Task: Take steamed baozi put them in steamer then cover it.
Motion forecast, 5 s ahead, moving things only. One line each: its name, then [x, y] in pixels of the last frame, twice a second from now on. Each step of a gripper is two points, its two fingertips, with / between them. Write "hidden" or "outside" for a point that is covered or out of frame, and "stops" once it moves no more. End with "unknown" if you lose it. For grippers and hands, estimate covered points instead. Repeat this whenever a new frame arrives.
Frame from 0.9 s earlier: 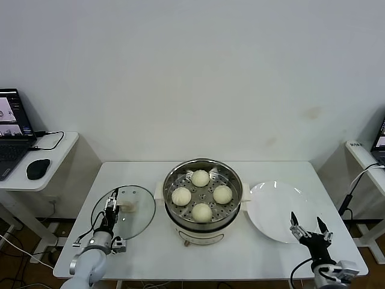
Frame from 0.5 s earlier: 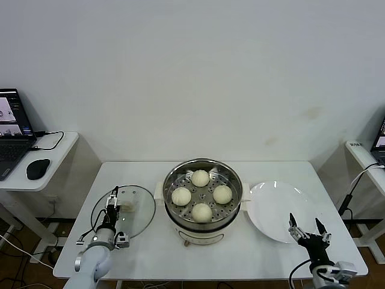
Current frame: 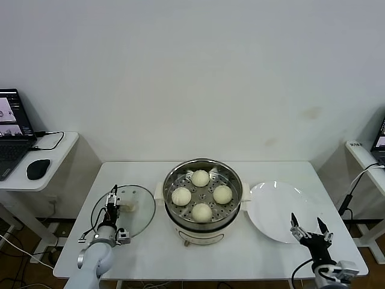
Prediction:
glass lid with white handle: [123, 212] [124, 211] [120, 213] [114, 207] [109, 204] [115, 191] [148, 187] [180, 183] [199, 184] [203, 187] [202, 190]
robot's left gripper: [115, 185]/[118, 199] [119, 192]/[121, 198] [115, 196]/[115, 197] [108, 188]/[109, 190] [100, 183]/[101, 184] [100, 168]/[101, 170] [136, 165]/[136, 166] [170, 159]/[171, 160] [194, 161]/[194, 163] [198, 162]/[198, 164] [198, 165]/[198, 167]
robot's right gripper: [316, 219]/[292, 213] [318, 219]/[294, 214] [316, 218]/[292, 213] [314, 210]/[290, 206] [309, 206]/[286, 202] [306, 206]/[283, 202] [310, 212]/[286, 207] [311, 214]/[287, 208] stops

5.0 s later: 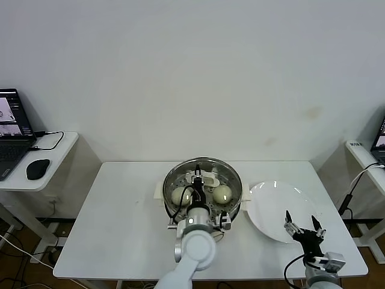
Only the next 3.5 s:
robot's left gripper: [198, 165]/[198, 167] [198, 167]/[198, 169] [198, 166]/[198, 170] [200, 164]/[202, 179] [194, 167]/[199, 186] [163, 163]/[176, 182] [133, 188]/[157, 202] [113, 217]/[140, 225]
robot's right gripper: [311, 217]/[287, 211] [311, 217]/[287, 212] [311, 218]/[287, 212] [311, 218]/[287, 212] [311, 218]/[287, 212] [301, 217]/[277, 215] [293, 220]/[269, 221] [289, 226]/[265, 227]

